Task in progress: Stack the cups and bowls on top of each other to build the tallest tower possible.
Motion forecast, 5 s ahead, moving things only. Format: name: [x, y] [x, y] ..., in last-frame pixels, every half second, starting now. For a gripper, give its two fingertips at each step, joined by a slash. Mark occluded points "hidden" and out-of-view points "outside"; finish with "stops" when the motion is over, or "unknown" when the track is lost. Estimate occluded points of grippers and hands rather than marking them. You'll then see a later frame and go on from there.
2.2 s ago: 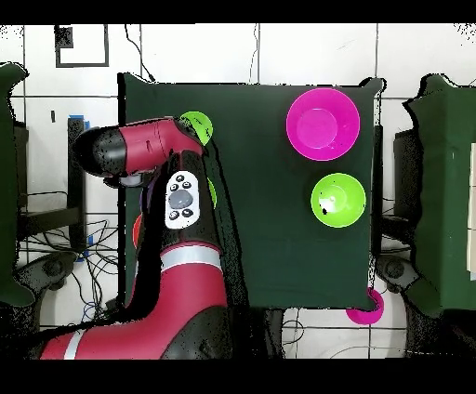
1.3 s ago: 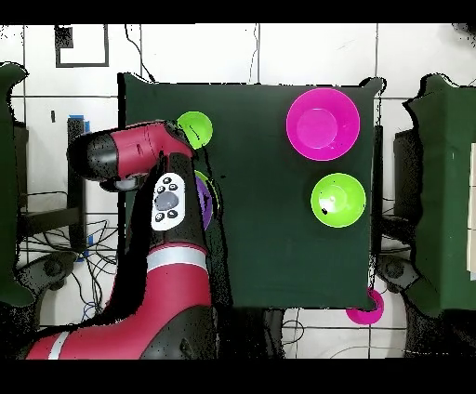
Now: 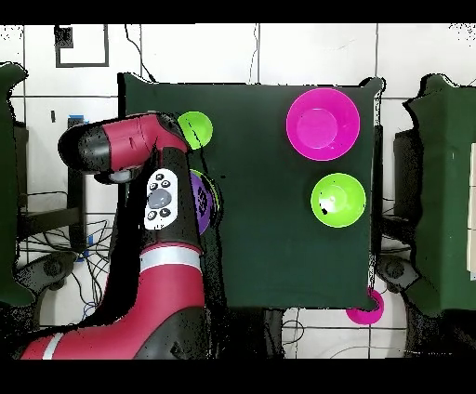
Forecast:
gripper: [144, 160]/[158, 161] [144, 161]/[158, 162] [140, 164]/[154, 164] [134, 166]/[148, 166] [133, 163]/[147, 163] [142, 163]/[155, 163] [152, 165]/[152, 165] [151, 163]/[151, 163] [149, 163]/[149, 163] [140, 155]/[140, 155] [117, 139]/[117, 139]

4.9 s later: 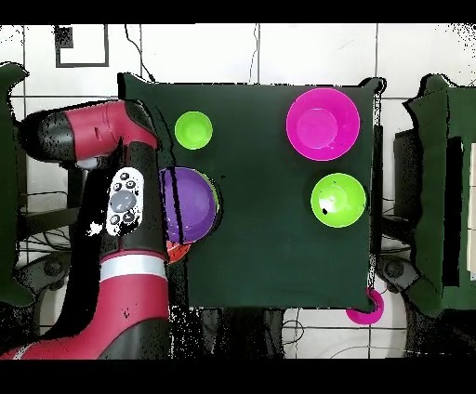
gripper: [122, 142]/[122, 142] [92, 123]/[92, 123] [61, 102]/[61, 102] [48, 98]/[48, 98] [71, 108]/[71, 108] [134, 114]/[134, 114] [248, 117]/[248, 117] [310, 125]/[310, 125] [338, 131]/[338, 131] [351, 123]/[351, 123] [352, 124]/[352, 124]

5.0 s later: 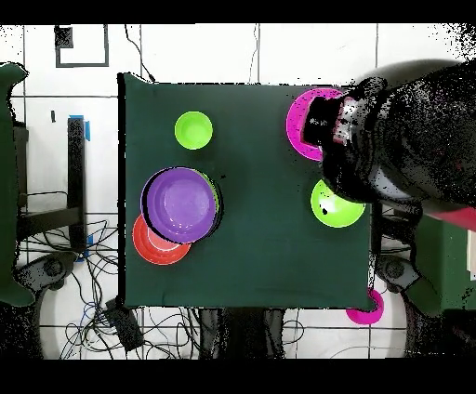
gripper: [352, 124]/[352, 124] [352, 125]/[352, 125] [349, 123]/[349, 123] [347, 121]/[347, 121] [351, 121]/[351, 121] [343, 130]/[343, 130] [333, 135]/[333, 135] [330, 134]/[330, 134] [326, 134]/[326, 134] [307, 132]/[307, 132] [266, 128]/[266, 128]

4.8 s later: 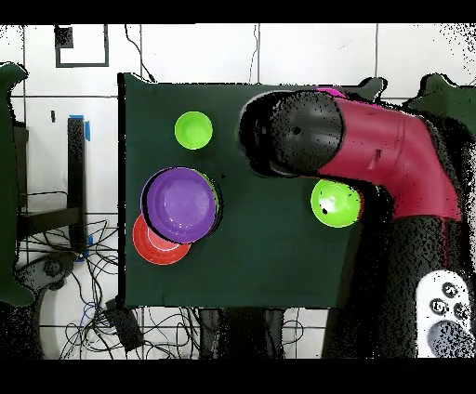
gripper: [277, 129]/[277, 129] [253, 129]/[253, 129] [223, 131]/[223, 131] [186, 134]/[186, 134] [162, 145]/[162, 145] [163, 158]/[163, 158] [168, 159]/[168, 159] [172, 159]/[172, 159] [175, 160]/[175, 160] [181, 161]/[181, 161] [192, 171]/[192, 171]

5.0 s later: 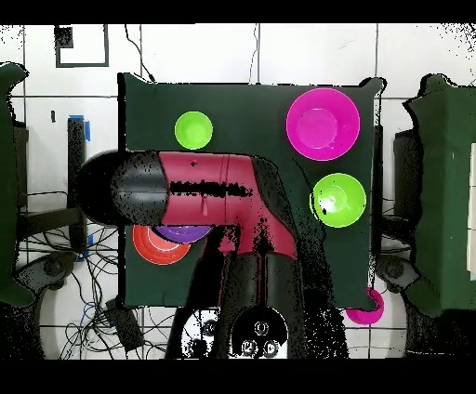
gripper: [192, 171]/[192, 171] [187, 172]/[187, 172] [176, 170]/[176, 170] [177, 172]/[177, 172] [177, 173]/[177, 173] [170, 176]/[170, 176] [166, 174]/[166, 174] [171, 176]/[171, 176] [174, 178]/[174, 178] [163, 180]/[163, 180] [144, 182]/[144, 182]

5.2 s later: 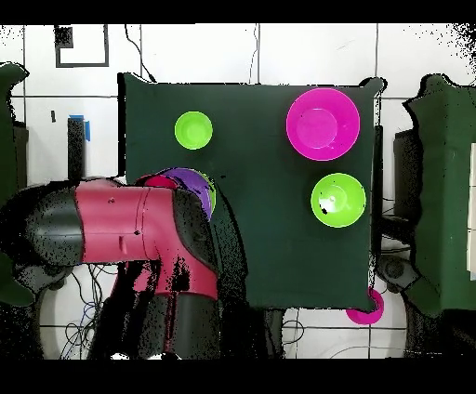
small pink cup: [161, 194] [164, 206] [167, 208] [172, 204] [176, 199] [181, 198] [185, 203] [187, 206] stops
gripper: [143, 187]/[143, 187] [148, 200]/[148, 200] [151, 202]/[151, 202] [156, 196]/[156, 196] [160, 193]/[160, 193] [165, 191]/[165, 191] [170, 198]/[170, 198] [171, 202]/[171, 202] stops

